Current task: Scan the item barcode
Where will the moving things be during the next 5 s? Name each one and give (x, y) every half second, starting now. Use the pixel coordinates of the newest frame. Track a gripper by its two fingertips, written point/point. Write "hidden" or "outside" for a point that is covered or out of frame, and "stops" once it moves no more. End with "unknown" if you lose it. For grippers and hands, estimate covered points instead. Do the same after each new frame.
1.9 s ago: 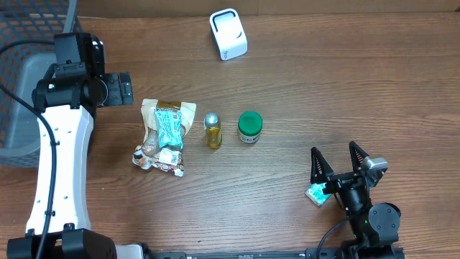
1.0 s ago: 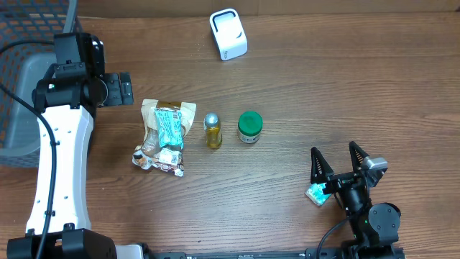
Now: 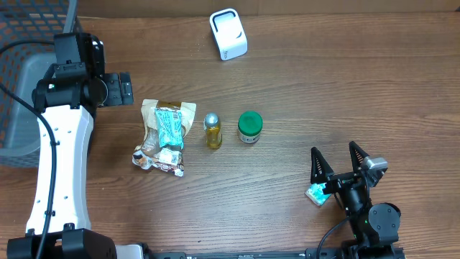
small teal tissue pack: (321, 189) (321, 189) (321, 189) (321, 189) (321, 189) (321, 189) (320, 188) (315, 180) (310, 172) (308, 169) (307, 166)
robot's right gripper: (316, 149)/(349, 143) (316, 149)/(349, 143) (314, 151)/(346, 145) (336, 134)/(372, 137) (308, 141)/(342, 150) (319, 165)/(331, 170) (325, 184)/(329, 186) (315, 185)/(318, 188) (309, 167)/(319, 173) (309, 167)/(330, 181) (310, 170)/(321, 178)

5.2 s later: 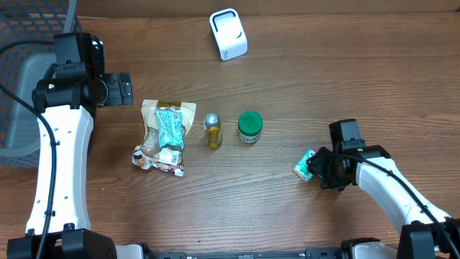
small teal tissue pack: (307, 165) (306, 163) (307, 165) (314, 163) (328, 160) (323, 158) (296, 160) (309, 160) (322, 160) (313, 158) (309, 157)
robot's right gripper: (311, 169)/(320, 176) (309, 165)/(322, 175) (312, 167)/(318, 171) (314, 168)/(314, 168) (343, 151)/(343, 151) (335, 158)/(335, 158) (325, 159)/(328, 158) (320, 156)/(326, 155) (323, 159)/(330, 159) (307, 156)/(315, 156) (304, 142)/(329, 148)

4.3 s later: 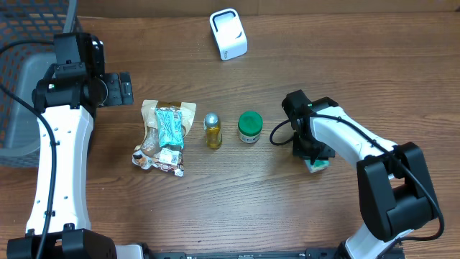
small teal tissue pack: (314, 158) (310, 157) (307, 156) (303, 155) (303, 155) (303, 155) (299, 156) (293, 156) (290, 153) stops
robot's right gripper: (311, 156)/(318, 157) (305, 150)/(316, 151) (299, 143)/(333, 152) (311, 151)/(319, 152) (314, 150)/(321, 151) (322, 151)/(327, 153) (316, 166)/(320, 167) (301, 167)/(305, 168) (293, 163)/(303, 168) (294, 165)/(302, 170) (288, 164)/(293, 167)

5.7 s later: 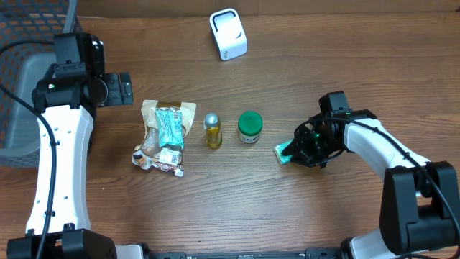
robot's right gripper: (285, 154)/(291, 159) (289, 150)/(296, 157) (290, 147)/(297, 155) (290, 146)/(297, 155) (290, 145)/(297, 155) (290, 145)/(297, 155) (288, 143)/(299, 157) (284, 137)/(303, 163) stops

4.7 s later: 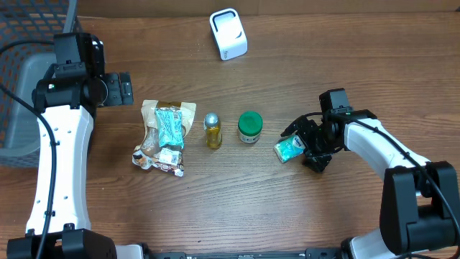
small teal tissue pack: (290, 148) (290, 148) (290, 148) (290, 148) (290, 148) (288, 147) (288, 146) (292, 145) (303, 142) stops
robot's right gripper: (284, 137)/(303, 163) (283, 137)/(303, 163) (284, 136)/(304, 162) (289, 141)/(301, 157) (291, 146)/(300, 158) (290, 147)/(296, 155) (290, 146)/(296, 154) (295, 146)/(298, 150) (307, 142)/(317, 150) (310, 140)/(318, 148) (308, 138)/(316, 145)

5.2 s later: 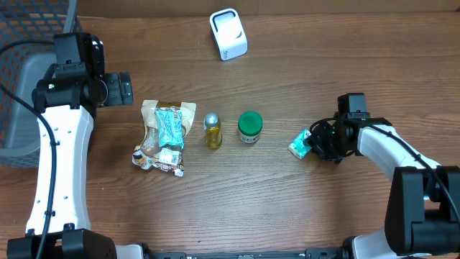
small teal tissue pack: (302, 144) (328, 143) (344, 135) (319, 131) (323, 131) (342, 134) (346, 141) (346, 141) (345, 141) (334, 139) (317, 136)
robot's right gripper: (306, 144)/(312, 149) (335, 142)/(335, 142) (350, 128)/(350, 128) (343, 130)/(343, 130) (348, 130)/(348, 130) (355, 135)/(356, 135) (349, 138)/(354, 136) (336, 136)/(358, 131) (335, 136)/(360, 139) (339, 140)/(342, 141) (310, 135)/(314, 136)

